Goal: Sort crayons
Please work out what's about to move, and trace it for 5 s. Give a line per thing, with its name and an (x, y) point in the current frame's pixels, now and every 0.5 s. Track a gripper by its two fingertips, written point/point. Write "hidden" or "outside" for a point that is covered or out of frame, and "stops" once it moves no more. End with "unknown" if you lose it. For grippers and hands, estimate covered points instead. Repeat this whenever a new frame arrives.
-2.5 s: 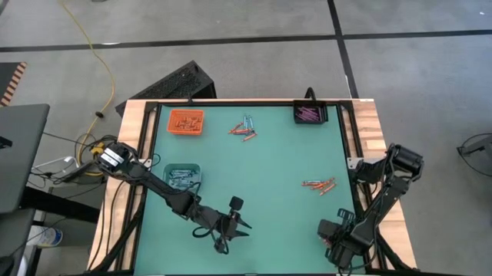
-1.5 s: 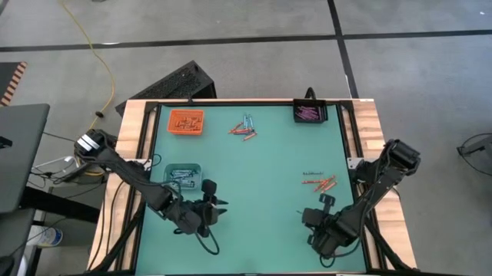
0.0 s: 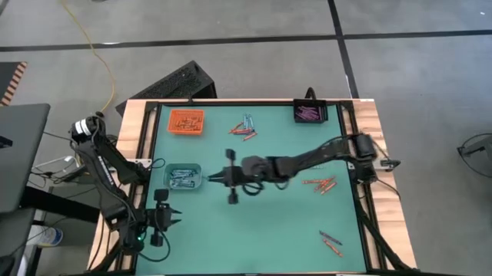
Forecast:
blue crayon: (211, 179) (188, 176) (185, 176) stops
robot's left gripper: (182, 215)/(181, 221) (179, 219)/(178, 225) (179, 221)/(178, 226) (180, 221)/(179, 227) (188, 214)/(188, 220) (205, 208)/(205, 214) (222, 213)/(221, 218) (230, 212)/(228, 218) stops
robot's right gripper: (209, 178)/(209, 178) (187, 176)/(187, 176) (189, 177)/(189, 174) (192, 179)/(192, 169) (253, 196)/(252, 187) (285, 234)/(284, 225) (315, 257)/(317, 248) (338, 261)/(341, 252) (339, 257)/(344, 250) (334, 254)/(337, 249) (332, 255)/(335, 250)

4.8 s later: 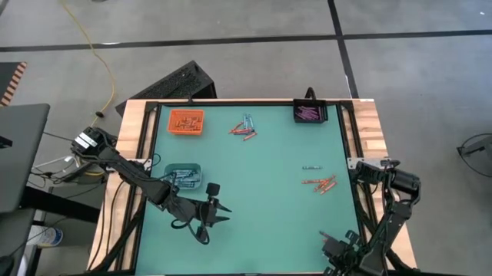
orange crayon: (332, 247) hidden hidden (277, 234) (247, 221) (234, 220) (228, 219) (228, 219) (233, 182) (221, 150) hidden
robot's left gripper: (232, 212)/(230, 218) (232, 212)/(230, 218) (232, 212)/(231, 218) (238, 214)/(236, 220) (236, 217)/(235, 224) (233, 216)/(232, 223) (231, 220)/(231, 224) (232, 221)/(232, 222) (238, 184)/(238, 184) (212, 134)/(212, 134) (193, 120)/(193, 121)
robot's right gripper: (332, 254)/(335, 249) (329, 256)/(330, 255) (322, 254)/(322, 254) (276, 231)/(276, 231) (251, 217)/(251, 217) (236, 214)/(236, 214) (233, 211)/(233, 211) (233, 210)/(233, 208) (256, 196)/(260, 182) (277, 216)/(282, 203) (281, 224)/(286, 213)

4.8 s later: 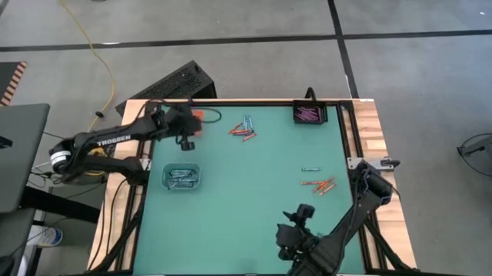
robot's left gripper: (198, 125)/(198, 125) (191, 121)/(191, 121) (191, 119)/(191, 121) (190, 117)/(191, 122) (214, 137)/(214, 142) (234, 173)/(231, 179) (237, 194)/(234, 201) (240, 205)/(237, 212) (242, 209)/(239, 215) (240, 213)/(237, 219) (240, 213)/(237, 219)
robot's right gripper: (280, 222)/(284, 210) (282, 226)/(287, 215) (283, 227)/(289, 216) (289, 223)/(294, 213) (318, 241)/(323, 231) (338, 247)/(344, 238) (332, 244)/(338, 234) (328, 243)/(332, 234) (327, 239)/(327, 239) (323, 238)/(323, 238) (309, 233)/(309, 233)

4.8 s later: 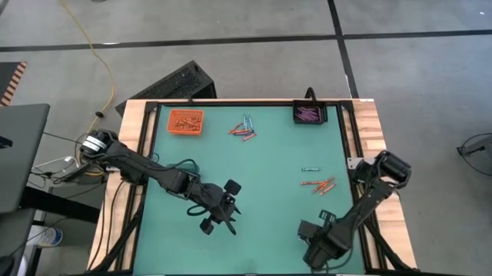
robot's left gripper: (240, 213)/(237, 219) (241, 212)/(237, 218) (241, 212)/(237, 218) (241, 212)/(237, 218) (240, 212)/(237, 218) (239, 206)/(236, 212) (238, 205)/(235, 212) (240, 203)/(237, 209) (240, 202)/(237, 208) (240, 196)/(238, 203) (240, 195)/(238, 201)
robot's right gripper: (315, 236)/(315, 236) (301, 224)/(301, 224) (292, 210)/(292, 210) (286, 178)/(286, 178) (291, 140)/(291, 140) (305, 110)/(305, 110) (312, 107)/(312, 107) (310, 111)/(311, 108) (310, 109)/(312, 102) (307, 144)/(309, 138) (304, 162)/(304, 154)

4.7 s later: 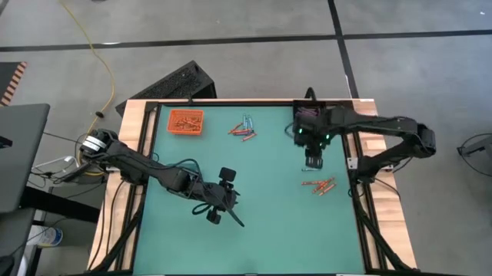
blue crayon: (311, 169) (311, 169) (311, 169) hidden hidden hidden hidden hidden hidden (258, 178) (252, 181)
robot's left gripper: (240, 195)/(238, 201) (239, 197)/(237, 204) (241, 197)/(239, 204) (242, 198)/(240, 204) (241, 197)/(239, 204) (241, 197)/(239, 204) (241, 195)/(239, 202) (244, 187)/(243, 193) (249, 177)/(248, 183) (249, 176)/(248, 184) (251, 179)/(250, 187)
robot's right gripper: (307, 156)/(307, 148) (308, 166)/(307, 159) (321, 172)/(322, 166) (310, 171)/(311, 165) (312, 172)/(313, 167) (312, 169)/(312, 169) (309, 168)/(309, 168) (297, 171)/(297, 171) (276, 177)/(276, 177) (259, 178)/(259, 178) (251, 181)/(251, 181)

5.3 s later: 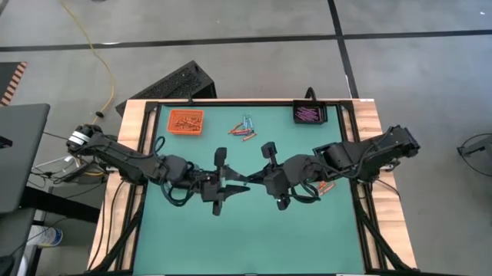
blue crayon: (250, 182) (249, 184) (238, 184) (216, 179) hidden hidden hidden hidden (182, 172) stops
robot's left gripper: (251, 181)/(250, 187) (250, 186)/(250, 187) (246, 187)/(246, 188) (211, 178)/(211, 178) (192, 176)/(192, 176) (185, 176)/(185, 177) (186, 177)/(186, 183) (212, 191)/(210, 197) (216, 195)/(214, 201) stops
robot's right gripper: (249, 180)/(249, 180) (250, 180)/(249, 178) (258, 170)/(257, 156) (272, 170)/(271, 158) (281, 177)/(281, 166) (286, 177)/(286, 166) (299, 175)/(299, 165) (315, 183)/(315, 173) (309, 186)/(309, 178) (308, 187)/(308, 180) (307, 184)/(307, 184)

